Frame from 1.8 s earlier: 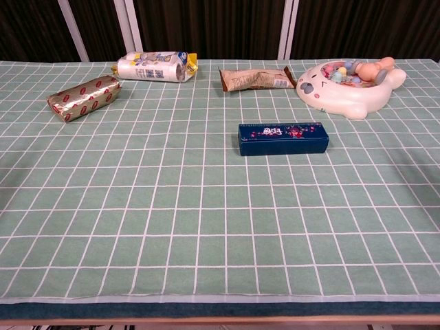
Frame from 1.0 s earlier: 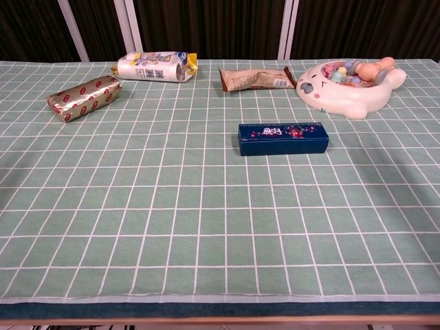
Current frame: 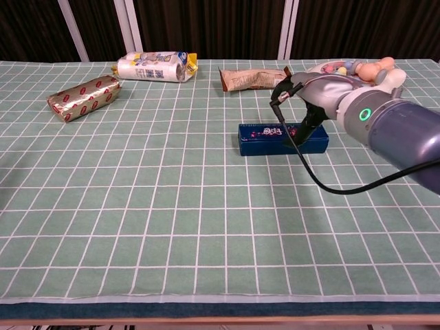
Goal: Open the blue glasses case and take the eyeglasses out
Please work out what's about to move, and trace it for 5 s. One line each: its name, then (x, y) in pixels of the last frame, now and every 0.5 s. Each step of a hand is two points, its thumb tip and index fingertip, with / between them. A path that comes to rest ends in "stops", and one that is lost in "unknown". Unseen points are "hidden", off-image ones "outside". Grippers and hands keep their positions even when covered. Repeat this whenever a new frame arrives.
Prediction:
blue glasses case: (283, 139) (283, 139) (283, 139) (283, 139) (283, 139) (281, 138) (281, 135) (277, 132) stops
right robot hand: (285, 143)/(272, 100) (268, 146)/(258, 107) (261, 147)/(252, 114) (257, 148)/(248, 119) (255, 147)/(247, 120) (255, 142)/(247, 122) (261, 133)/(252, 117) (262, 119)/(256, 94) (266, 114)/(259, 79) (294, 110)/(282, 82) (296, 141)/(277, 115)

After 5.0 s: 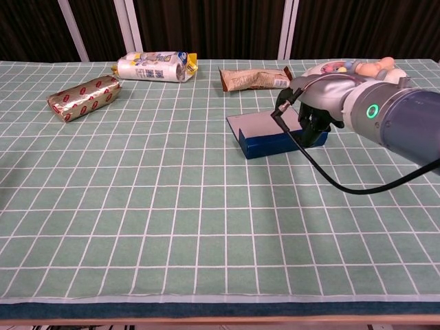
blue glasses case: (276, 131) (276, 131) (276, 131) (279, 132) (285, 135) (287, 143) (286, 152) (284, 159) (274, 165) (262, 168) (250, 165)
wire-frame eyeglasses: hidden hidden hidden hidden hidden hidden (272, 155) (266, 156) (258, 157) (251, 156) (243, 150)
right robot hand: (296, 141)/(277, 115) (310, 144)/(294, 119) (322, 148)/(309, 123) (327, 150)/(316, 126) (331, 159)/(321, 135) (324, 179)/(313, 156) (301, 193)/(290, 170) (275, 198)/(265, 174) (254, 193)/(245, 173) (241, 182)/(233, 167) (228, 170)/(222, 154)

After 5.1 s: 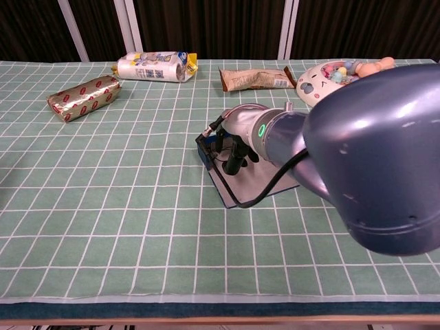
blue glasses case: (247, 164) (241, 157) (238, 155) (238, 155) (238, 155) (238, 155) (238, 155) (238, 155) (238, 156) (238, 156) (252, 152)
wire-frame eyeglasses: (241, 148) (239, 142) (241, 140) (241, 140) (241, 140) (241, 140) (241, 140) (241, 140) (241, 140) (242, 141) (254, 136)
right robot hand: (225, 167)/(219, 151) (224, 146)/(219, 131) (226, 142)/(219, 120) (246, 133)/(242, 116) (248, 131)/(246, 116) (245, 129)/(244, 117) (242, 129)/(242, 118) (242, 131)/(242, 120) (242, 133)/(243, 121) (244, 132)/(244, 121) (256, 125)/(254, 115)

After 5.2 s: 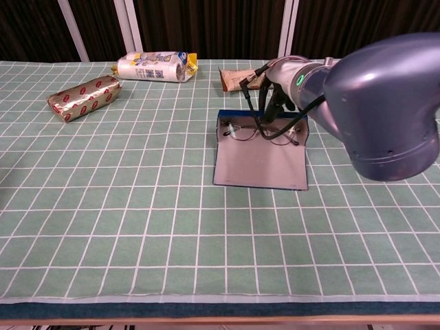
blue glasses case: (261, 150) (280, 142) (284, 140) (284, 135) (287, 133) (291, 135) stops
wire-frame eyeglasses: (262, 133) (278, 123) (281, 121) (282, 129) (288, 159) (291, 176) stops
right robot hand: (263, 120)/(261, 111) (282, 113)/(276, 103) (287, 112)/(280, 101) (289, 109)/(281, 96) (293, 108)/(285, 95) (298, 108)/(290, 86) (306, 113)/(298, 83) (318, 144)/(313, 124) (306, 164)/(302, 144) (298, 171)/(294, 152) (296, 175)/(293, 159)

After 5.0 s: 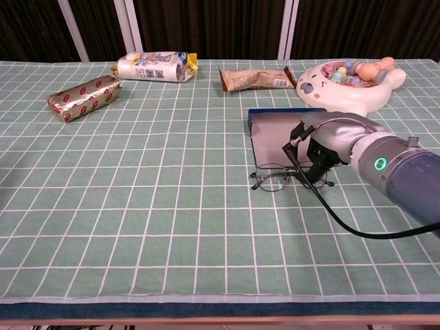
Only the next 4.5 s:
wire-frame eyeglasses: (291, 176) (292, 176) (294, 176) (297, 176) (294, 175) (282, 171) (256, 176) (242, 188) (241, 204) (241, 204)
right robot hand: (296, 175)/(293, 159) (295, 175)/(293, 163) (297, 176)/(295, 165) (300, 176)/(296, 167) (298, 175)/(293, 166) (288, 171)/(283, 161) (263, 176)/(258, 166) (248, 190)/(245, 181) (244, 207)/(242, 192) (253, 198)/(246, 162)

